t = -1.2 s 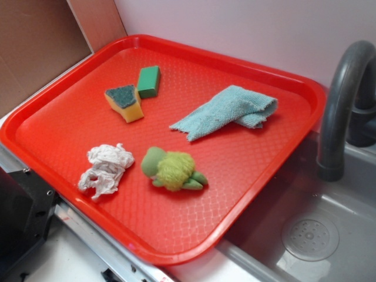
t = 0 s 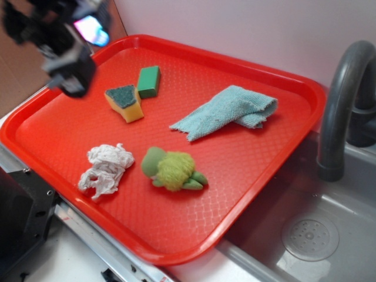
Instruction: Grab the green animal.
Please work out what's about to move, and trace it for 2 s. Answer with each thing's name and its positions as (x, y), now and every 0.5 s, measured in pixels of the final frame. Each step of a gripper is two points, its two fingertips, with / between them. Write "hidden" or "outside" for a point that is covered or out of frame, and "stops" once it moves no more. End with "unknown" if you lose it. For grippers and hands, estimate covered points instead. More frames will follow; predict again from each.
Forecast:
green plush turtle: (173, 169) (173, 169) (173, 169) (168, 158) (138, 113)
robot's right gripper: (106, 55)/(92, 92) (164, 106)/(136, 141) (182, 153)/(151, 188) (189, 174)/(167, 203) (162, 144)/(152, 166)

